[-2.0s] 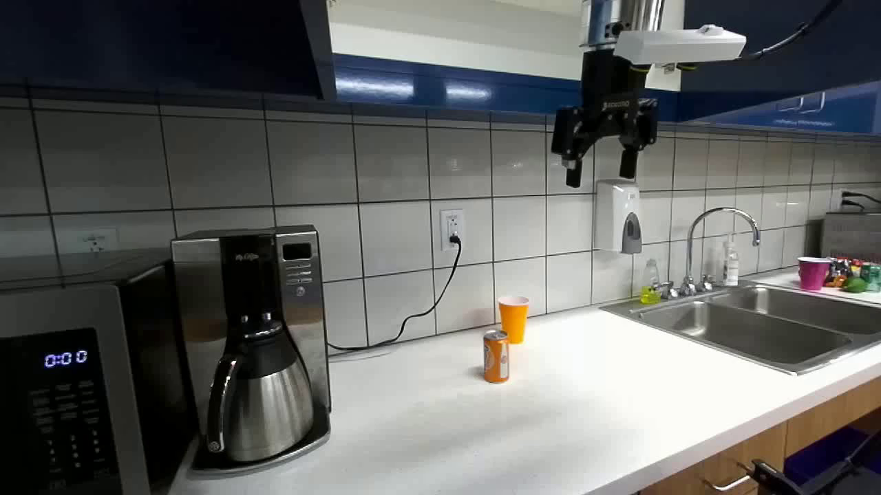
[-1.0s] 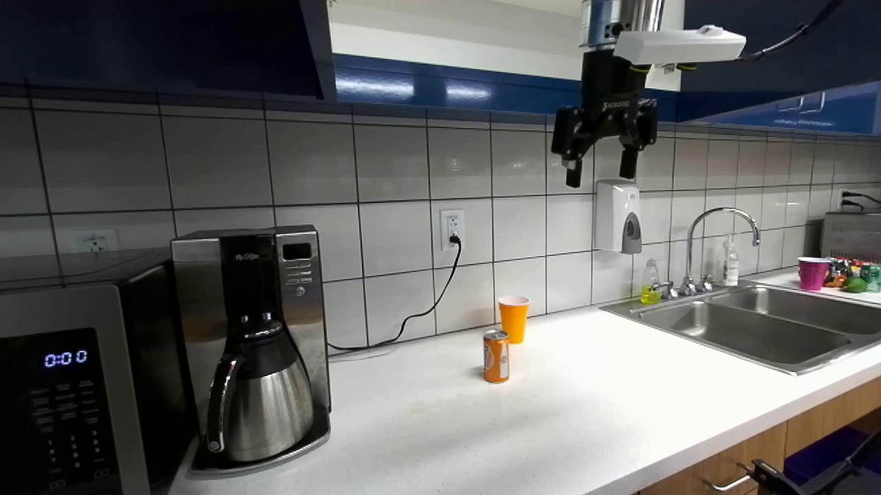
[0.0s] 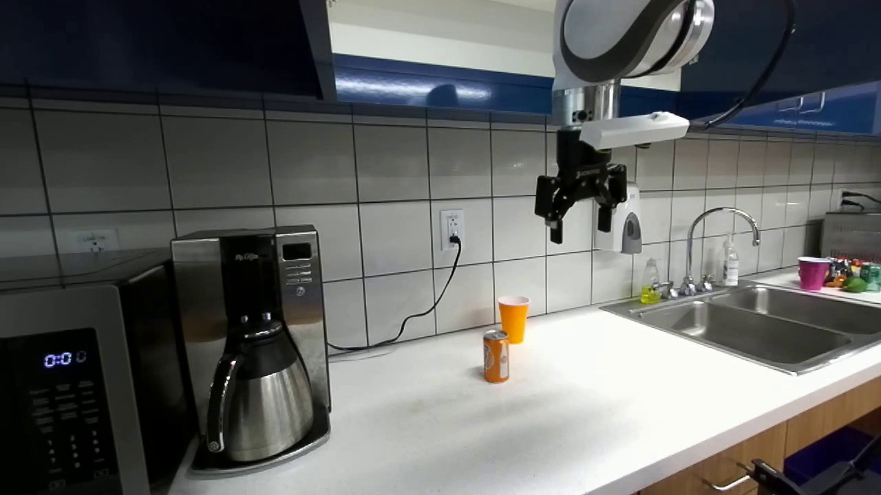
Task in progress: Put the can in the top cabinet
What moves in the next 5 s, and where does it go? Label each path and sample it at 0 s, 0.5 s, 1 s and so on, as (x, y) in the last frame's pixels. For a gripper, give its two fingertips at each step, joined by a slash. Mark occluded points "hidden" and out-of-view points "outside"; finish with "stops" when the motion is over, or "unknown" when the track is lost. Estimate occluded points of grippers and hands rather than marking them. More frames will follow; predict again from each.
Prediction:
orange soda can: (496, 356) (496, 356) (496, 356) (496, 356) (496, 356) (496, 356) (496, 356) (496, 356) (497, 355) (499, 353) (503, 329)
gripper: (601, 230)/(559, 242) (579, 266)/(543, 282) (559, 308)/(526, 325) (555, 335)/(524, 355) (541, 349)/(509, 368) (521, 348)/(488, 365) (518, 349)/(485, 364) (518, 349)/(484, 363) (509, 353)/(485, 362) (511, 352)/(488, 360) (514, 332)/(490, 340)

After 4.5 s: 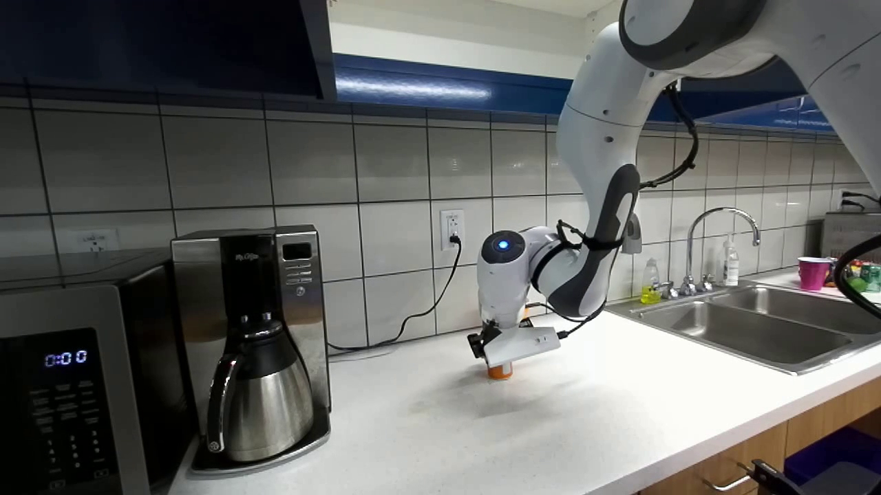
orange soda can: (498, 355) (502, 331) (507, 306) (511, 276) (518, 234) (529, 193) (540, 136) (540, 76) (530, 41) (524, 20) (519, 24)
gripper: (511, 352)/(487, 361) (514, 334)/(490, 341) (516, 313)/(490, 321) (525, 273)/(499, 281) (534, 232)/(506, 241) (545, 195)/(515, 203) (556, 136)/(525, 144) (560, 70)/(528, 77) (549, 38)/(517, 44) (542, 13)/(510, 19) (536, 14)/(506, 21)

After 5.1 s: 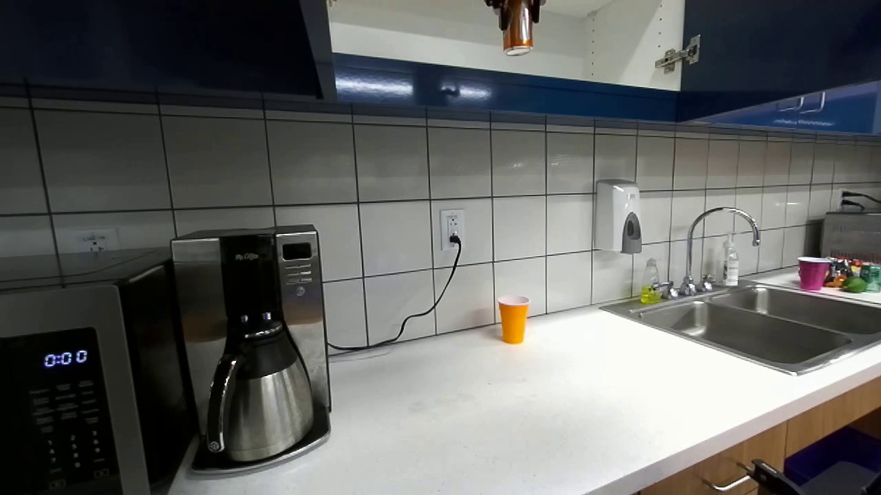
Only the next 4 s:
orange soda can: (518, 26) (512, 39) (508, 50) stops
gripper: (534, 20)/(505, 27) (525, 46)/(498, 52) (523, 50)/(497, 55) (530, 38)/(491, 47) (526, 35)/(486, 42) (530, 26)/(488, 32) (549, 23)/(503, 31) (561, 64)/(515, 76) (571, 124)/(526, 139)

